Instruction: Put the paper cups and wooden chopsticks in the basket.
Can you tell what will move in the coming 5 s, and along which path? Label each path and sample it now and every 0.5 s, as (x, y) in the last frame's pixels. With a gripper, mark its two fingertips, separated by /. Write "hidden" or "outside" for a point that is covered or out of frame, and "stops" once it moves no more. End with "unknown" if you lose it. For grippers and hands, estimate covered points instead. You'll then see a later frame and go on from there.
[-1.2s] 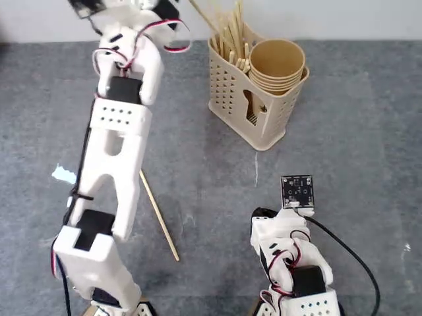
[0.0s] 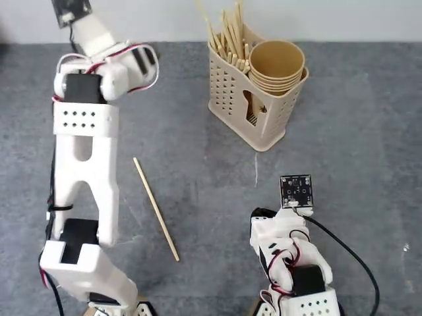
wooden chopstick: (156, 209) (156, 209) (154, 211) (149, 214) (147, 196) (167, 128) (187, 46) (197, 3) (206, 22) (212, 37) (212, 37)
left gripper: (121, 84)/(142, 71) (122, 141)/(146, 130) (124, 175)/(145, 167) (129, 173)/(138, 169) (126, 151)/(132, 149) (137, 82)/(144, 78) (139, 26)/(145, 21) outside outside (178, 14)/(194, 5) (150, 35)/(167, 26)

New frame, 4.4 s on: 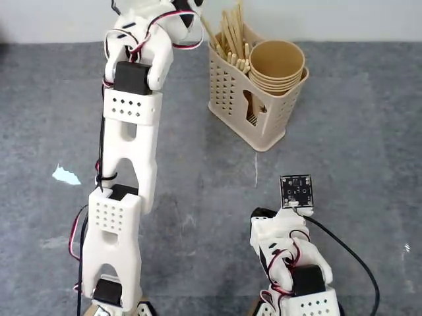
left gripper: (183, 9)/(199, 1) (155, 31)/(172, 22) (111, 33)/(124, 24) (64, 26)/(72, 25) (47, 97)/(53, 97) (76, 167)/(81, 167) (109, 184)/(113, 184) (117, 195)/(121, 195) (116, 205)/(120, 205) (117, 212)/(122, 211) (117, 217)/(123, 215)
right gripper: (254, 213)/(258, 209) (256, 211)/(261, 207) (270, 197)/(274, 194) (273, 204)/(277, 200) (271, 213)/(275, 209) (269, 221)/(273, 218) (267, 223)/(271, 220) (265, 226)/(270, 222) (265, 230)/(270, 227) stops

